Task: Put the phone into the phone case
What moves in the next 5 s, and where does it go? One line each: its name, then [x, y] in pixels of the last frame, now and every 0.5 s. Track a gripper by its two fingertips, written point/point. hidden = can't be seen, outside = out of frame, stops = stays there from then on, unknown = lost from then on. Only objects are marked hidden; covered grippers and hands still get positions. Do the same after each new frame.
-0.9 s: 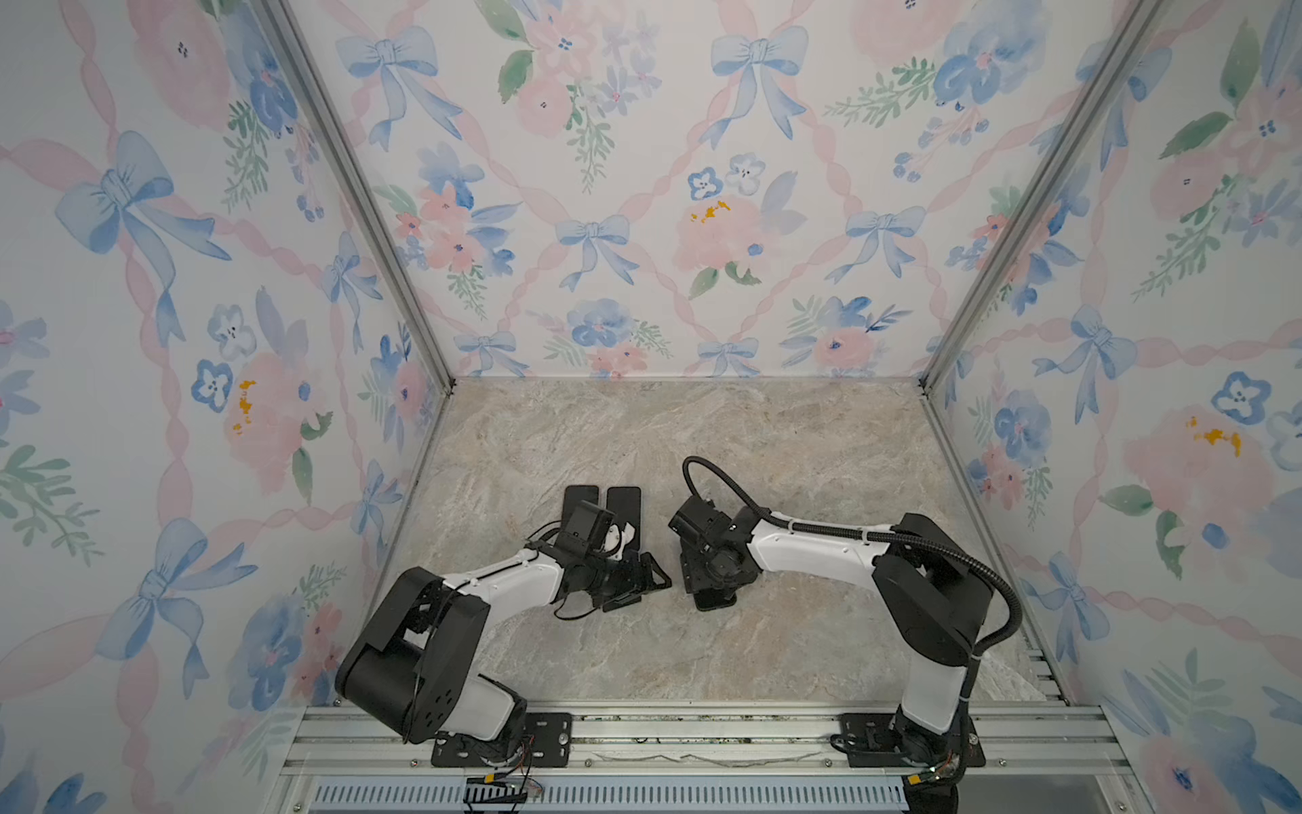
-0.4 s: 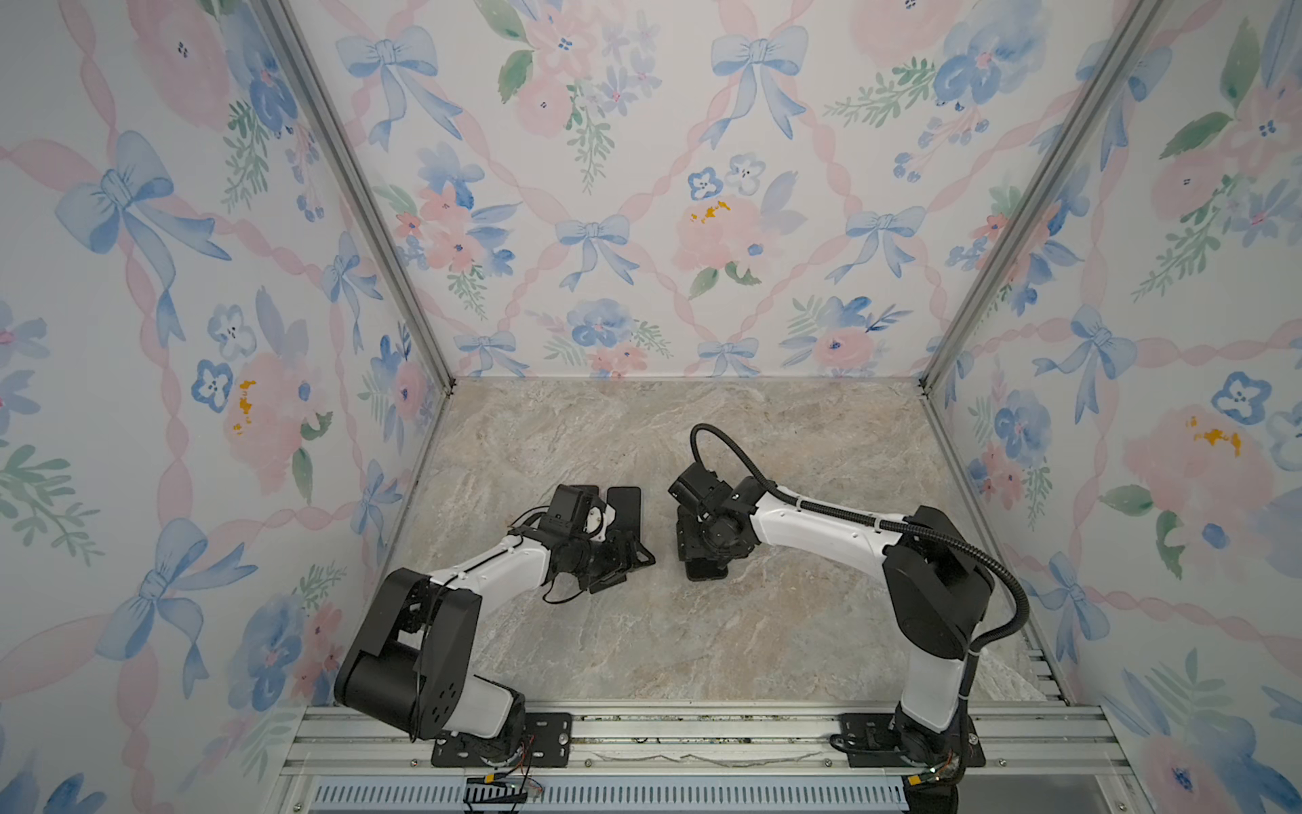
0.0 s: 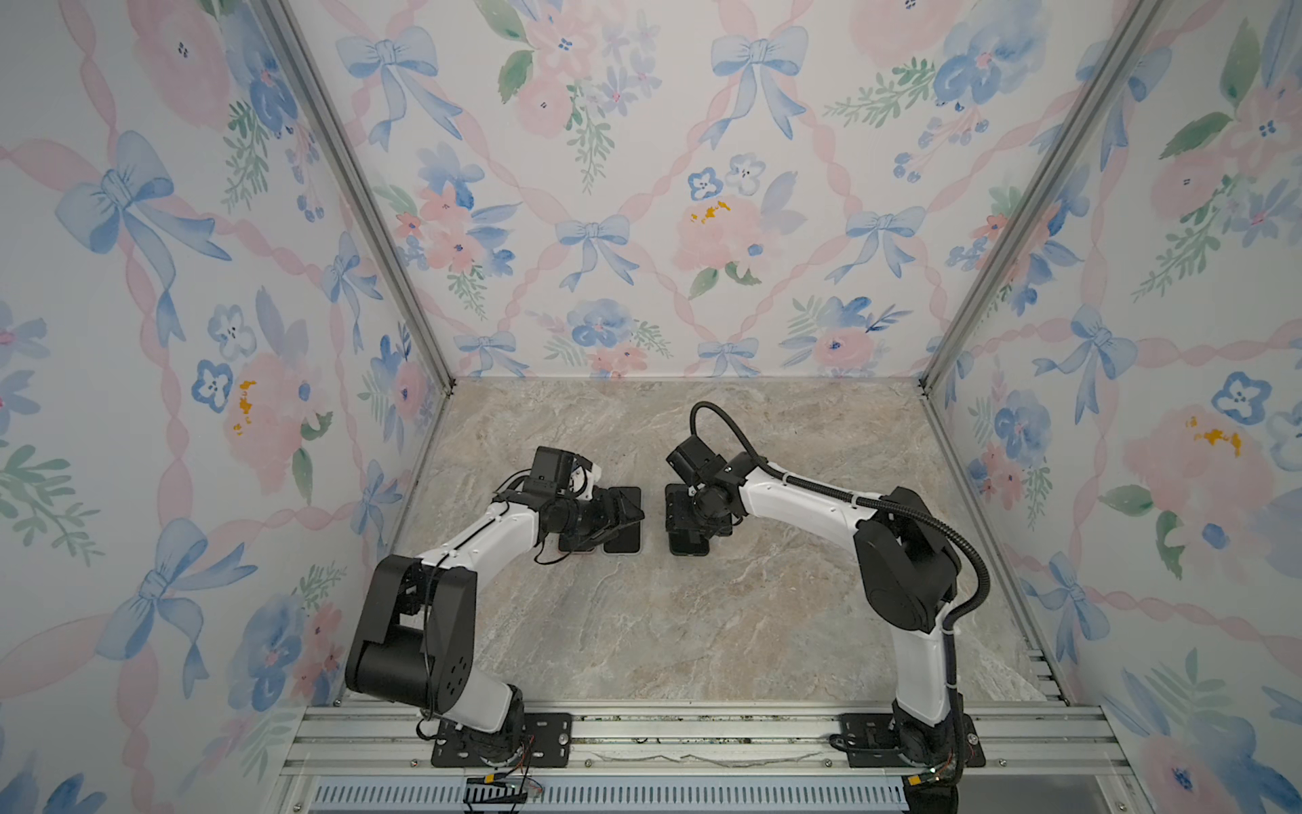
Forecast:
robot's left gripper: [618, 532]/[642, 516] [618, 525]/[640, 508] [618, 524]/[640, 507] [618, 524]/[641, 508] [618, 524]/[641, 508] [618, 524]/[641, 508] [618, 524]/[641, 508] [618, 524]/[641, 508] [618, 524]/[641, 508] [601, 524]/[628, 512] [539, 498]/[588, 487]
robot's right gripper: [670, 522]/[704, 525] [662, 514]/[695, 520] [656, 512]/[689, 520] [652, 513]/[684, 521] [653, 517]/[685, 524] [652, 517]/[685, 524] [651, 518]/[687, 525] [651, 518]/[686, 525] [654, 518]/[689, 525] [669, 519]/[707, 507] [746, 485]/[791, 470]

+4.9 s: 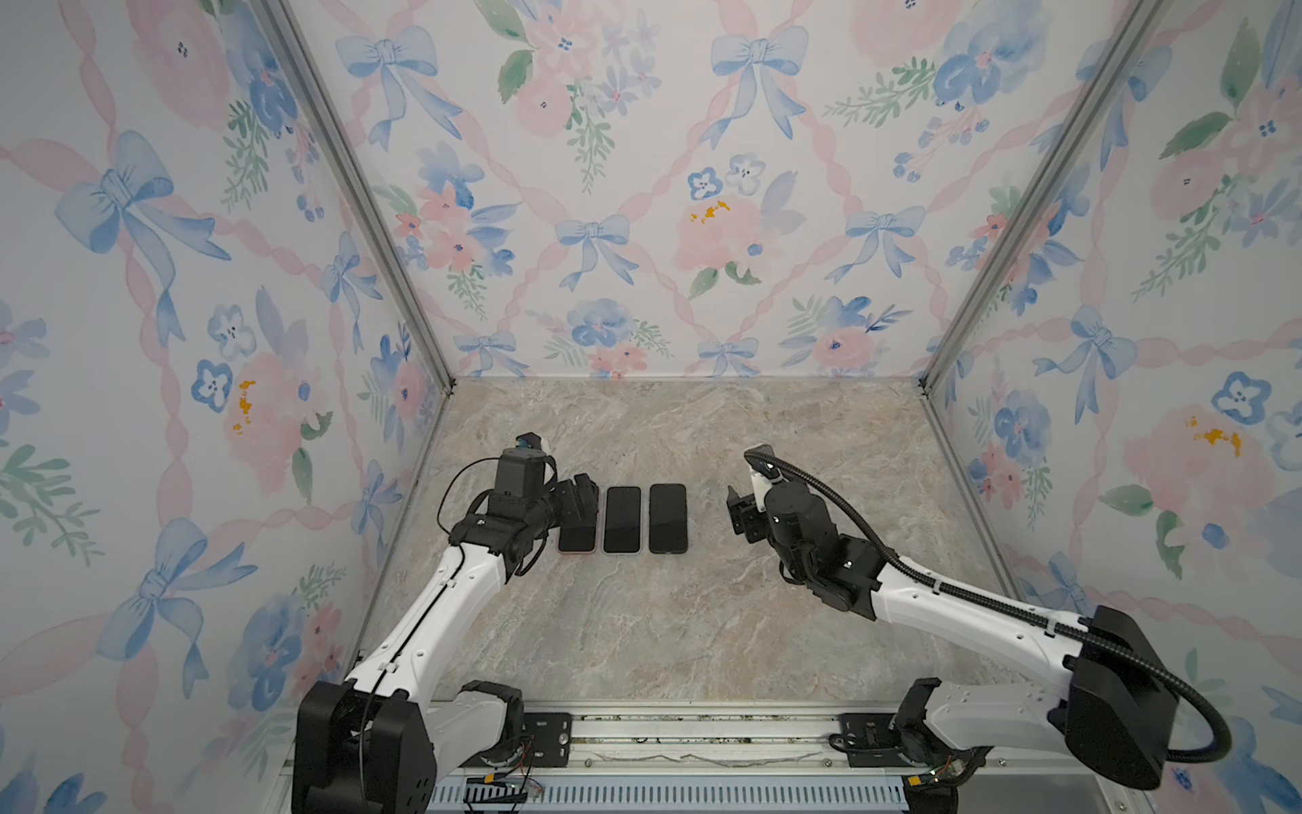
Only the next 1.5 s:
robot's left gripper: [548, 501]/[594, 488] [518, 518]/[561, 518] [513, 486]/[556, 489] [514, 492]/[561, 495]
robot's right gripper: [732, 488]/[775, 472] [829, 498]/[873, 492] [835, 496]/[875, 494] [833, 485]/[880, 484]

